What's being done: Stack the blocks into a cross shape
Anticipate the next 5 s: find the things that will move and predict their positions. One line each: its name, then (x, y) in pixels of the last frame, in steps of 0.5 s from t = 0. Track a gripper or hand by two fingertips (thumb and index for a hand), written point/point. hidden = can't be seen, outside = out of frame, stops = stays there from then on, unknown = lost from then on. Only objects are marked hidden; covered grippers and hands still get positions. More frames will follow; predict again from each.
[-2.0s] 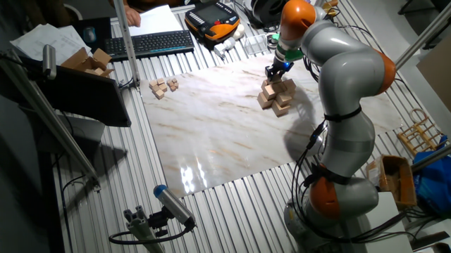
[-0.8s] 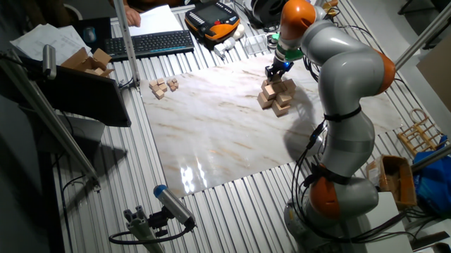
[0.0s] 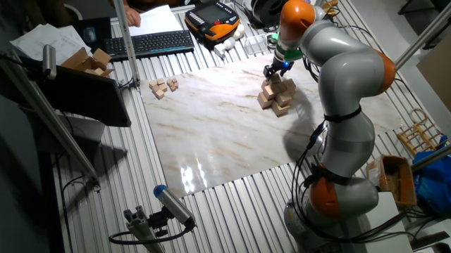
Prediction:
human hand: (140, 18)/(138, 26) (140, 18)/(138, 26) (140, 18)/(138, 26) (140, 18)/(139, 26) (143, 19)/(142, 27) (158, 23)/(157, 32) (173, 27)/(171, 37) (164, 38)/(162, 43) (179, 29)/(178, 36) (162, 12)/(160, 20) (152, 15)/(152, 21)
gripper: (267, 79)/(279, 76) (262, 74)/(273, 71) (258, 71)/(262, 70) (253, 74)/(253, 74) (248, 78)/(248, 78) stops

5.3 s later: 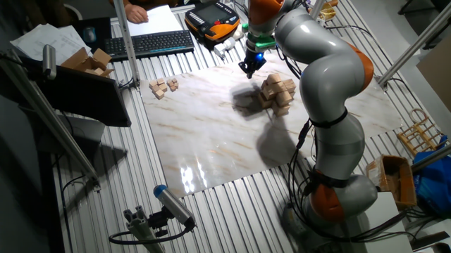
human hand: (147, 16)/(147, 21) (147, 16)/(147, 21) (147, 16)/(147, 21) (147, 16)/(147, 21) (147, 16)/(147, 21) (147, 16)/(147, 21) (147, 16)/(147, 21) (147, 16)/(147, 21) (126, 24)/(124, 28) (106, 31)/(101, 36) (98, 34)/(91, 39)

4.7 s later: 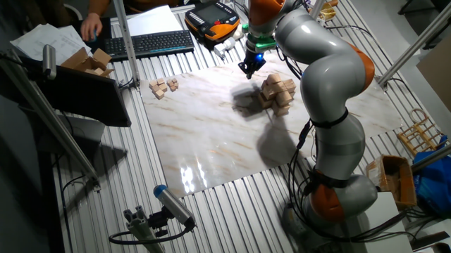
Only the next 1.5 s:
human hand: (98, 34)/(92, 39) (97, 34)/(91, 39) (97, 34)/(91, 39) (106, 25)/(97, 30)

